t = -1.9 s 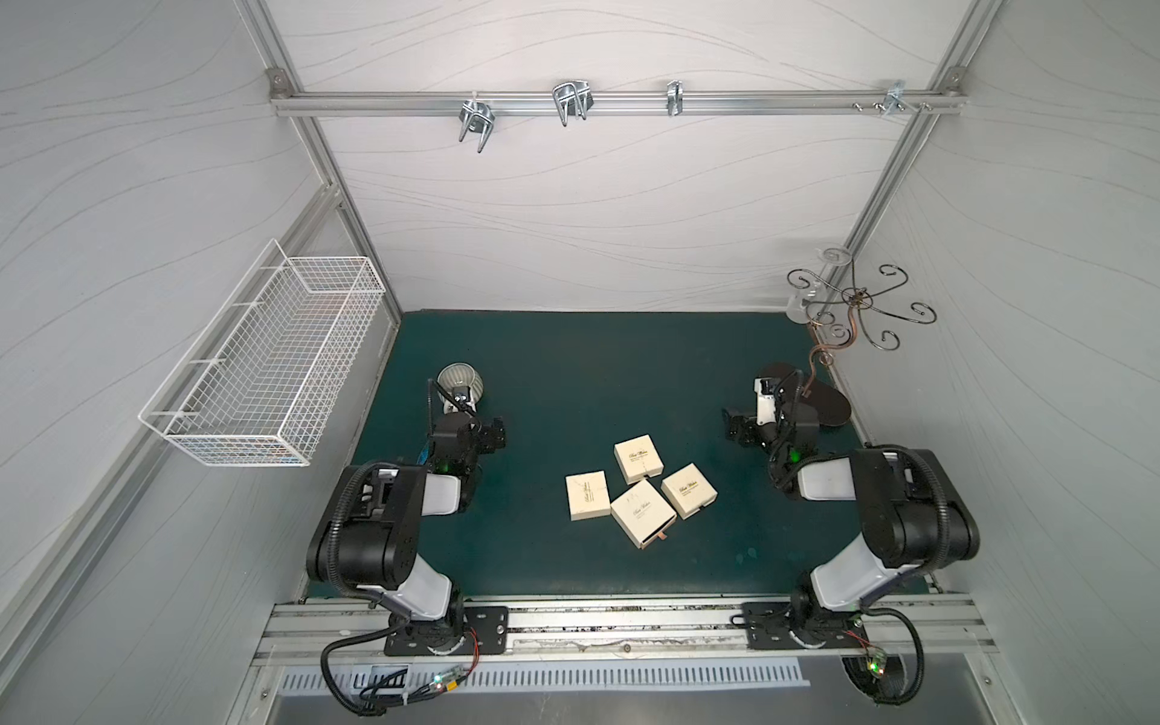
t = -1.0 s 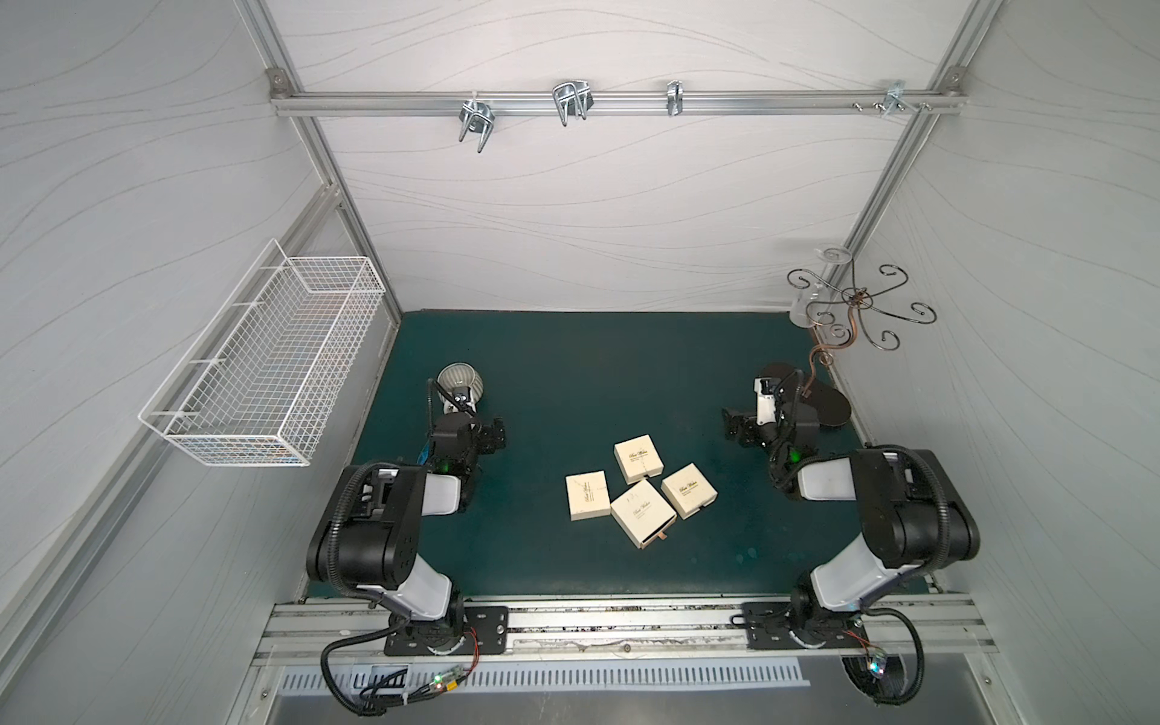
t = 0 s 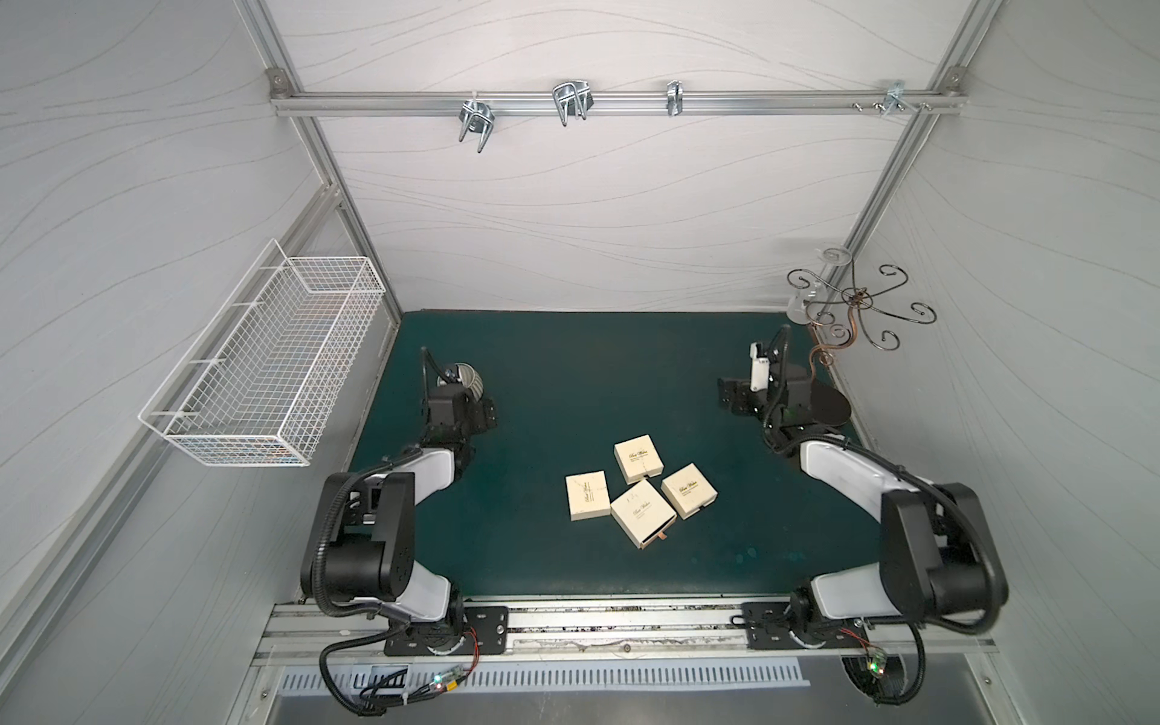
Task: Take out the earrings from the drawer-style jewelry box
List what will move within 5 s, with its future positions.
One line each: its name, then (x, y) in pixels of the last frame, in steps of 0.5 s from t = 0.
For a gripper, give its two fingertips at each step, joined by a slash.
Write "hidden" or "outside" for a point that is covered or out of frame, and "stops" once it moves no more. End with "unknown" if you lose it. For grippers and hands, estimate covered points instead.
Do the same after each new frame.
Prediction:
small cream drawer jewelry box: (689, 491) (689, 491) (689, 491) (689, 491) (689, 491) (682, 475) (676, 459) (678, 462) (678, 471) (678, 478) (678, 480)
left gripper: (493, 426)/(491, 404) (507, 426)/(506, 399) (558, 444)/(558, 411) (647, 478)/(652, 444) (649, 498)/(662, 464) (652, 494)/(664, 459) (656, 489)/(667, 455) (672, 452)/(689, 436) (672, 463)/(689, 453) (672, 473)/(689, 469) (672, 479)/(686, 475)
right gripper: (721, 406)/(720, 381) (687, 448)/(687, 415) (705, 469)/(707, 435) (709, 504)/(709, 469) (696, 515)/(694, 482) (686, 499)/(686, 467) (676, 484)/(678, 451) (713, 483)/(717, 453) (708, 487)/(713, 460) stops

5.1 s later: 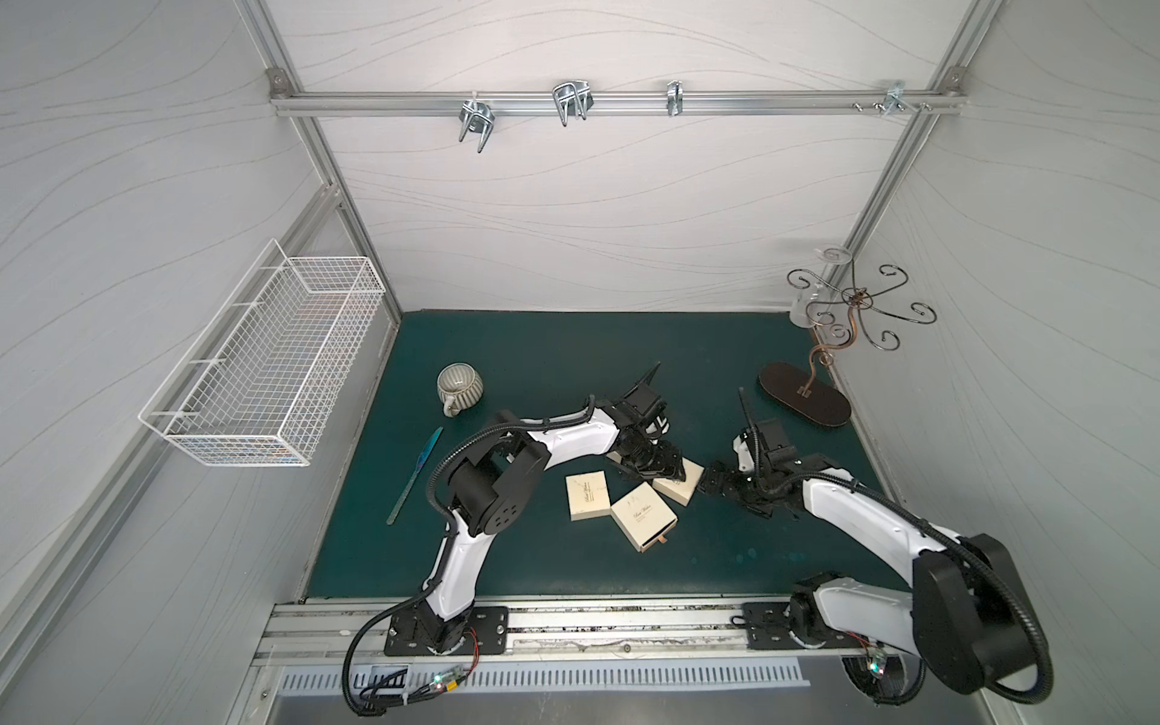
right gripper: (701, 489)/(709, 468) (711, 490)/(718, 472) (705, 486)/(712, 470) (705, 488)/(710, 472) (703, 487)/(708, 474) (703, 486)/(706, 479) (707, 489)/(709, 482) (718, 496)/(722, 486) (726, 501)/(730, 486) (726, 501)/(732, 486) (715, 496)/(720, 481)

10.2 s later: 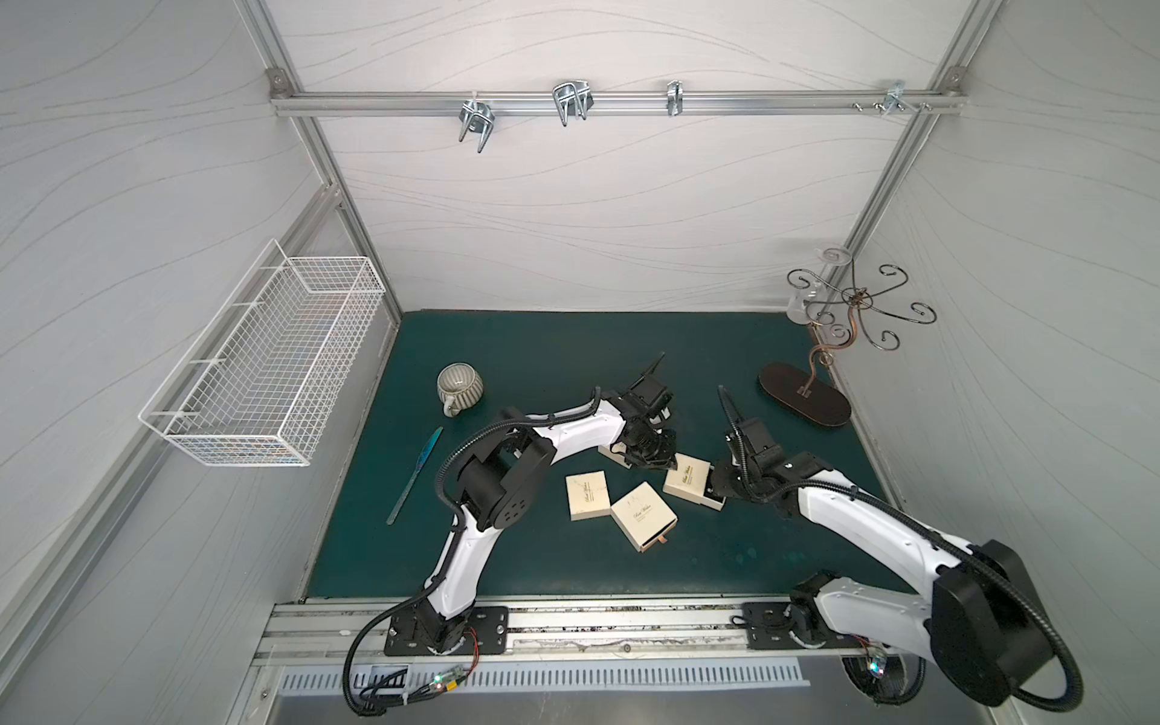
right gripper: (709, 488)/(710, 477) (709, 488)/(710, 478) (709, 486)/(710, 478) (707, 486)/(709, 480) (711, 486)/(713, 480) (736, 487)/(737, 482) (741, 490)/(743, 483) (730, 492)/(731, 482) (710, 494)/(712, 481) stops

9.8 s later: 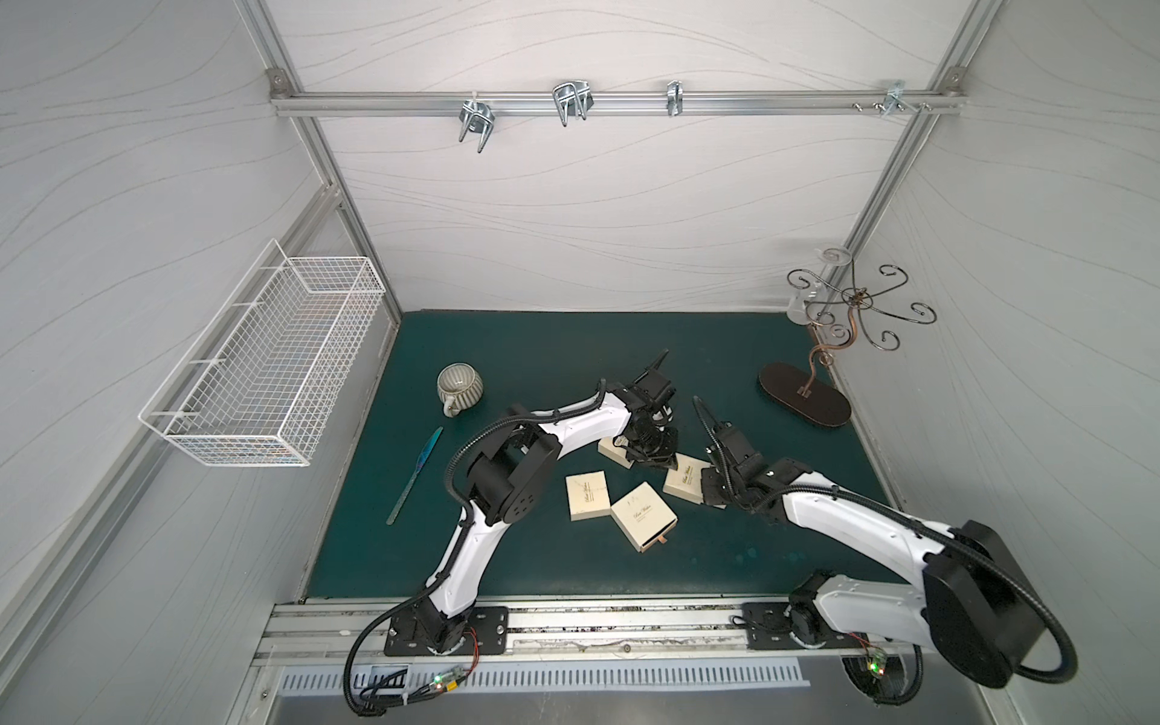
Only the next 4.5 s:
left gripper: (665, 469)/(676, 468) (665, 469)/(676, 468) (665, 469)/(676, 468) (665, 469)/(676, 468) (667, 470)/(679, 469) (670, 471)/(682, 471) (672, 473)/(685, 473) (684, 490)/(696, 492) (686, 496)/(698, 494) (688, 507)/(699, 500)
right gripper: (703, 495)/(703, 489) (720, 493)/(720, 488) (730, 493)/(730, 487) (736, 495)/(736, 488) (729, 496)/(729, 488) stops

